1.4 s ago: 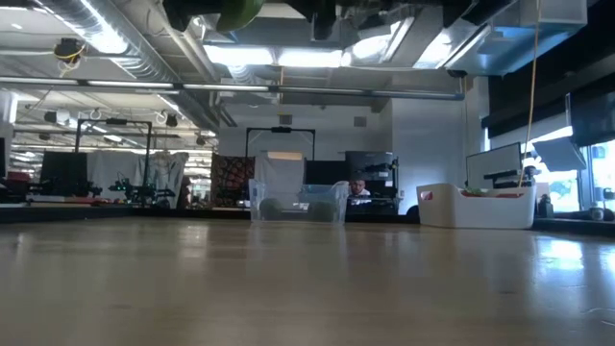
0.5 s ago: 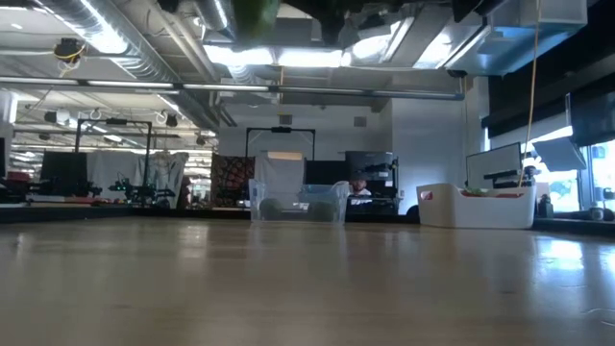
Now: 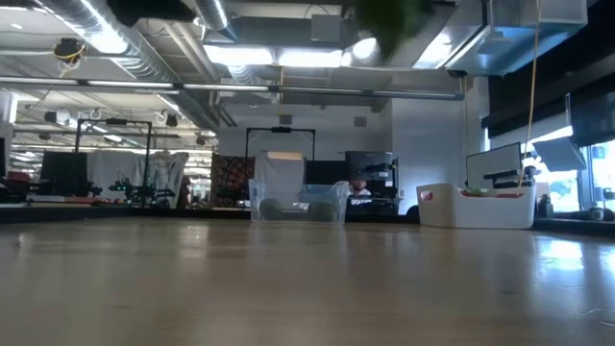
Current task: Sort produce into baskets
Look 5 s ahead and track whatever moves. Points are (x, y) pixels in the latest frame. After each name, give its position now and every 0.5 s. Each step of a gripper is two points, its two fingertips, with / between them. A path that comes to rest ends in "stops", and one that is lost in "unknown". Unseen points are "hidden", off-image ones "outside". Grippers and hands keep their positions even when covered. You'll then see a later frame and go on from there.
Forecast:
robot's left gripper: (195, 16)/outside (196, 29)/outside (200, 33)/(194, 2) (207, 40)/(205, 12) (208, 42)/(207, 16) (208, 42)/(206, 16) (208, 42)/(206, 16) (208, 42)/(206, 16) (208, 42)/(206, 16) (204, 47)/(202, 24) (203, 48)/(201, 26)

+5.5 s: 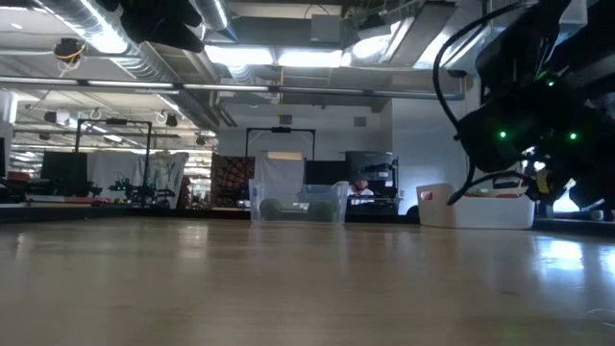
light green round fruit: hidden hidden (472, 178) (413, 175) (354, 173) (304, 178) (292, 208) stops
robot's left gripper: (203, 49)/(200, 27) (204, 48)/(200, 26) (205, 50)/(202, 28) (208, 53)/(207, 32) (208, 52)/(208, 32) (208, 52)/(207, 33) (208, 52)/(205, 36) (205, 74)/(204, 73) (211, 75)/(211, 75) (171, 53)/(171, 53) (149, 46)/(149, 46)
robot's right gripper: outside outside (479, 184)/(484, 180) (330, 145)/(342, 150) (299, 156)/(312, 160) (298, 170)/(313, 175) (293, 153)/(312, 164) (343, 98)/(347, 103) (381, 84)/(381, 84) (405, 47)/(405, 47) (424, 67)/(423, 68)

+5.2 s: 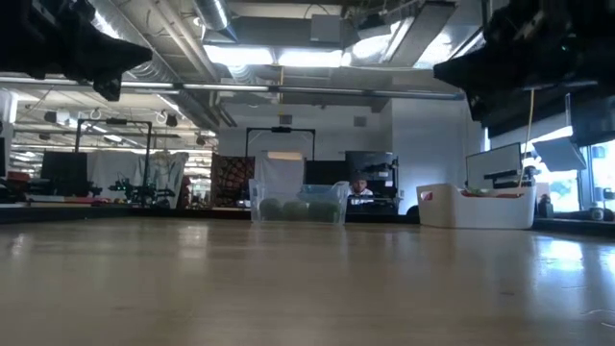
robot's left gripper: (149, 54)/(149, 54) (151, 78)/(151, 78) (155, 82)/(154, 82) (155, 82)/(154, 81) (150, 82)/(149, 81) (147, 74)/(146, 73) (139, 73)/(137, 72) stops
robot's right gripper: (432, 71)/(432, 72) (449, 77)/(448, 78) (453, 100)/(453, 100) (469, 103)/(469, 103) (490, 97)/(490, 97) (490, 98)/(490, 98) (490, 97)/(490, 98) stops

